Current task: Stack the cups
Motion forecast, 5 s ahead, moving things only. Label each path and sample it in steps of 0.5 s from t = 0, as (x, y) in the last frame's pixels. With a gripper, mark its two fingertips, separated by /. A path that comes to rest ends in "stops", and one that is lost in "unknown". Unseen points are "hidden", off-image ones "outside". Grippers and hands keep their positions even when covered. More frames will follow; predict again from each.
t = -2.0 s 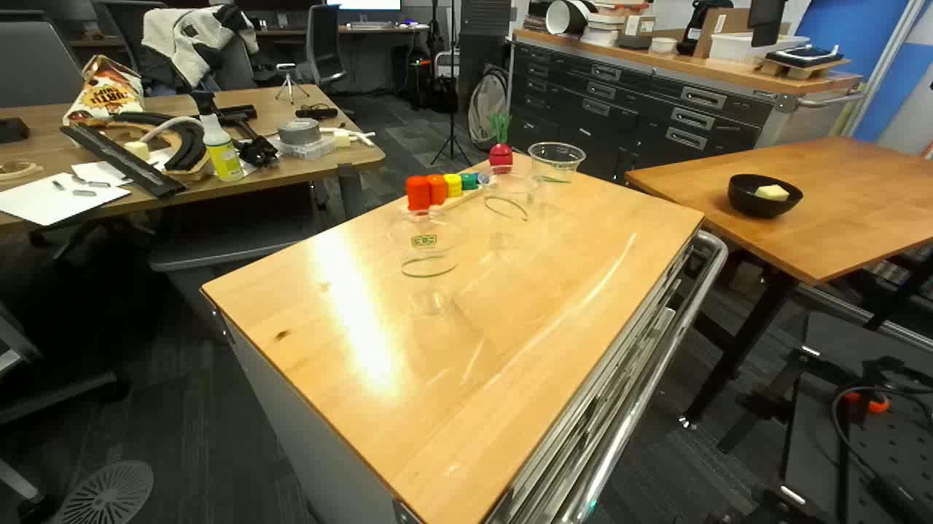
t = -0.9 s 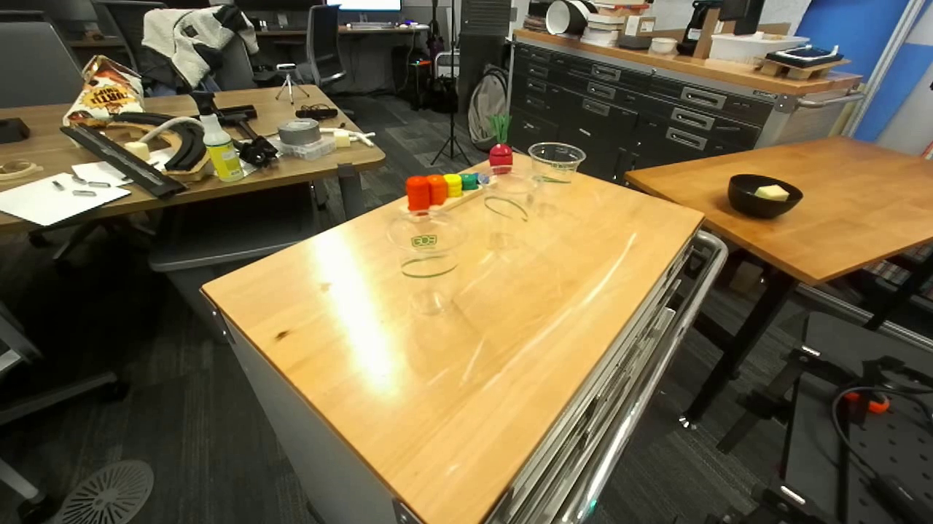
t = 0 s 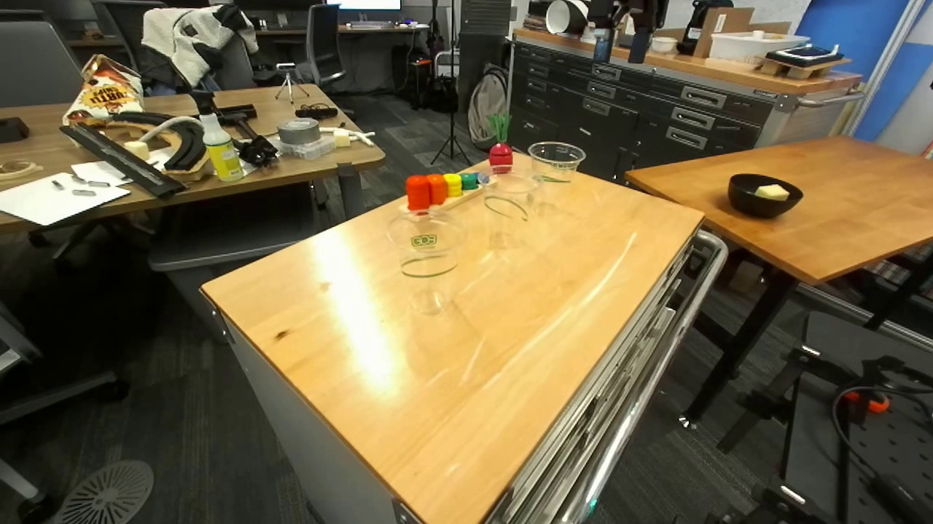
clear plastic cup with green stripe: (553, 176) (553, 176) (553, 176) (553, 176) (553, 176) (553, 176) (555, 172) (562, 141) (561, 111) (543, 108) (527, 127)
gripper: (634, 66)/(602, 67) (609, 82)/(578, 87) (609, 111)/(579, 118) (604, 132)/(577, 140) (594, 149)/(570, 157) (587, 160)/(576, 164) (577, 151)/(575, 151) (582, 119)/(580, 120) (593, 71)/(590, 71) (568, 77)/(566, 77) (549, 94)/(547, 94)

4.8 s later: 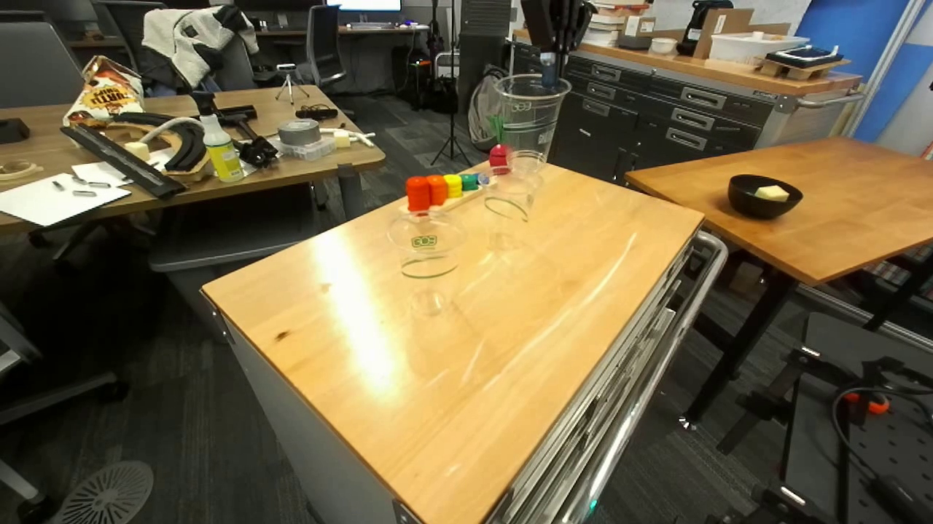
clear plastic cup with green stripe: (529, 122) (524, 135) (516, 149) (512, 164) (509, 189) (507, 201) stops
gripper: (555, 89)/(552, 89) (549, 102)/(546, 102) (540, 118)/(538, 117) (534, 134)/(532, 134) (533, 148)/(526, 148) (538, 131)/(518, 132) (555, 71)/(524, 74) (553, 97)/(523, 105) (517, 161)/(487, 178) (482, 196)/(449, 222) (473, 208)/(453, 224)

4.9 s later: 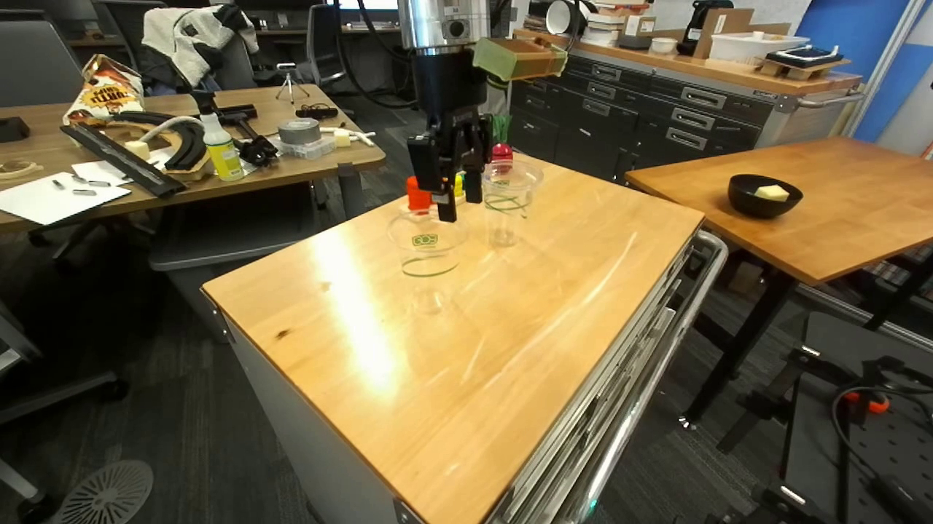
clear plastic cup with green logo: (427, 261) (438, 256) (451, 221) (465, 170) (480, 109) (490, 77) (495, 95) (507, 98) (514, 108) (518, 126) (517, 138)
gripper: (474, 203)/(450, 222) (471, 228)/(466, 232) (468, 221)/(465, 223) (488, 138)/(485, 140) (529, 49)/(526, 49) (522, 31)/(519, 30) (525, 68)/(522, 68) (539, 65)/(536, 64) (544, 77)/(541, 76) (550, 92)/(547, 92) (547, 108)/(544, 108)

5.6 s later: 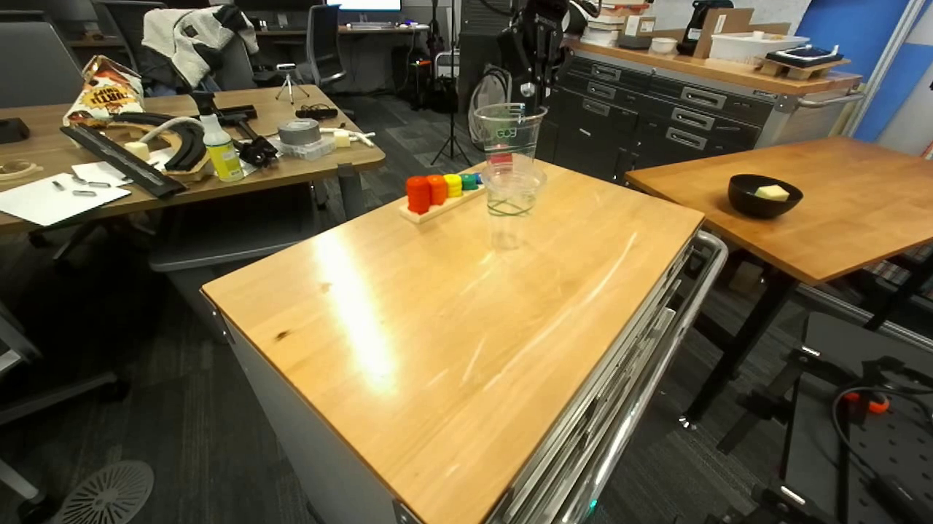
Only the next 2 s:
clear plastic cup with green logo: (510, 148) (516, 167) (513, 201) stops
gripper: (538, 119)/(535, 119) (543, 138)/(541, 138) (546, 145)/(532, 143) (569, 97)/(539, 92) outside

